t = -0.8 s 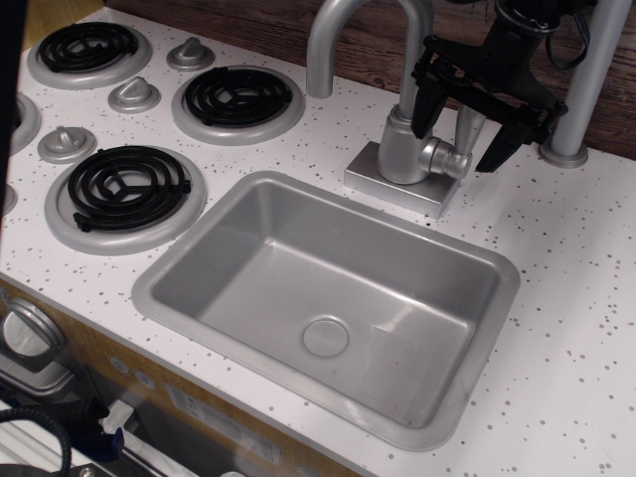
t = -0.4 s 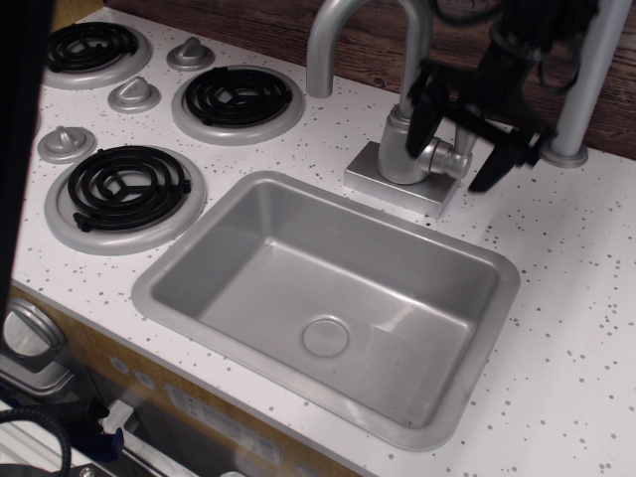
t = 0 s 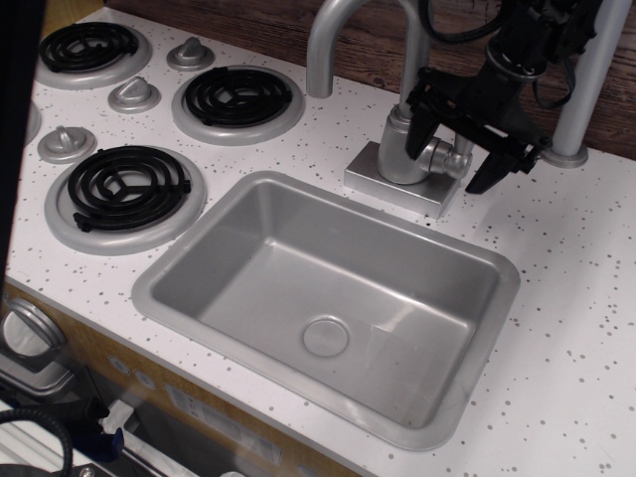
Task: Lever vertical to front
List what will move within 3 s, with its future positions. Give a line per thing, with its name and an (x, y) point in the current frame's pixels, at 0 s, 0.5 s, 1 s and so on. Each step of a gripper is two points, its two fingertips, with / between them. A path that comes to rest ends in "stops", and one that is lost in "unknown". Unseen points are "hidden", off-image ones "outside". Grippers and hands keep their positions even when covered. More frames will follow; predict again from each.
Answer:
silver faucet lever: (465, 136) (465, 136) (465, 136) (465, 136) (465, 136) (457, 154) (449, 172)
black robot gripper: (411, 158)/(469, 192) (421, 136)/(476, 171) (428, 118)/(482, 154) (445, 117)/(478, 137) (448, 118)/(477, 135) (434, 158)/(462, 172) (419, 198)/(447, 210)

